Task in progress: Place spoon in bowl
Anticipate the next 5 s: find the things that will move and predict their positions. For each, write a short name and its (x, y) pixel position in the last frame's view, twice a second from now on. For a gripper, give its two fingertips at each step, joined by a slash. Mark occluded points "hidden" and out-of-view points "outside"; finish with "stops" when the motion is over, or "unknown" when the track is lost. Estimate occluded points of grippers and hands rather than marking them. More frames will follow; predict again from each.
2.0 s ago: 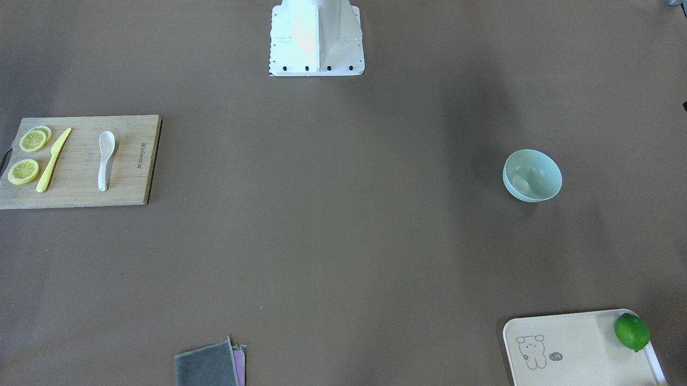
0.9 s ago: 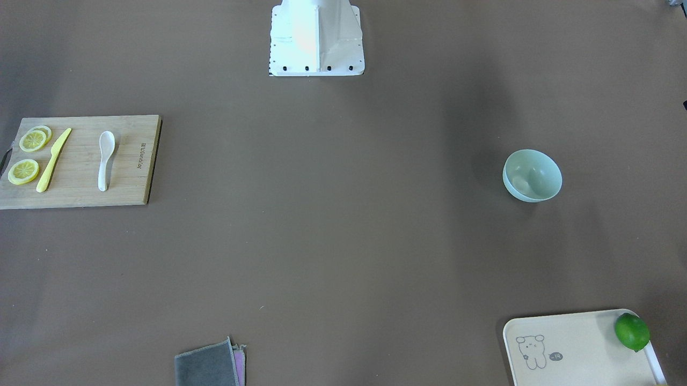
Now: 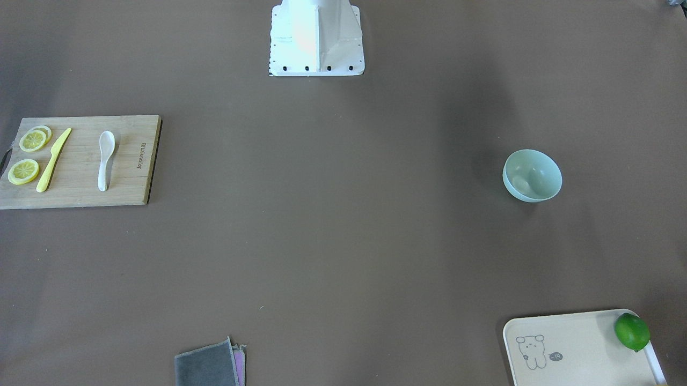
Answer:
light green bowl: (532, 176) (532, 176) (532, 176) (532, 176) (532, 176) (532, 176) (532, 176) (531, 176) (523, 170) (455, 168) (391, 164)
robot's left gripper: outside outside outside outside (681, 135)/(641, 131) (615, 167)/(578, 164) (582, 176)/(550, 174) (568, 176)/(541, 174) (548, 174)/(544, 173) (495, 171)/(494, 171) (407, 161)/(405, 161)
robot's right gripper: outside outside outside outside outside outside outside outside outside outside (73, 141)/(33, 151)

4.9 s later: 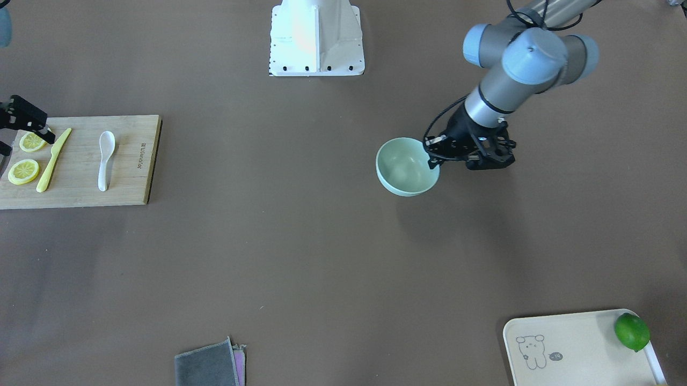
light green bowl: (407, 166) (351, 159) (321, 159) (310, 164) stops
white spoon: (105, 158) (105, 158) (105, 158) (105, 158) (105, 158) (104, 158) (118, 154) (158, 153) (222, 156) (286, 159) (299, 169)
robot's left gripper: (433, 166)/(431, 166) (367, 153)/(366, 153) (345, 160)/(343, 160) (340, 162)/(332, 162) (350, 154)/(320, 157) (355, 150)/(319, 152) (389, 149)/(352, 151) (479, 155)/(441, 154) (562, 158)/(520, 153) (587, 154)/(545, 148) (594, 155)/(552, 149)
robot's right gripper: (53, 141)/(12, 151) (104, 143)/(65, 152) (118, 152)/(82, 160) (117, 160)/(84, 167) (117, 165)/(89, 170) (115, 168)/(96, 171) (116, 167)/(110, 168) (169, 160)/(162, 161) (258, 151)/(251, 152) (298, 167)/(291, 167) (305, 177)/(298, 176)

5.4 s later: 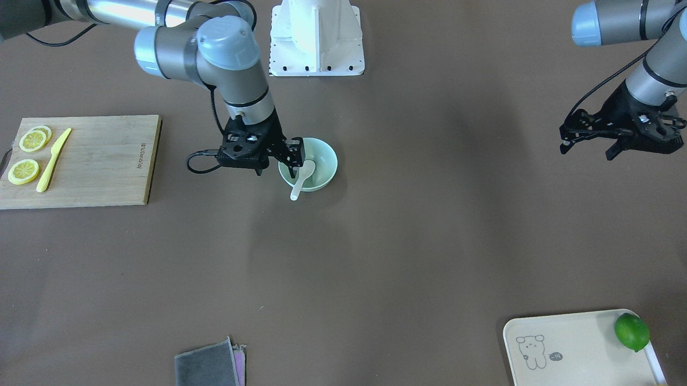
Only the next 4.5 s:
robot's left gripper: (606, 156)/(563, 151) outside/(642, 136) outside outside outside outside outside outside stops
robot's right gripper: (293, 179)/(264, 177) (158, 159)/(115, 161) outside outside outside outside outside outside outside outside

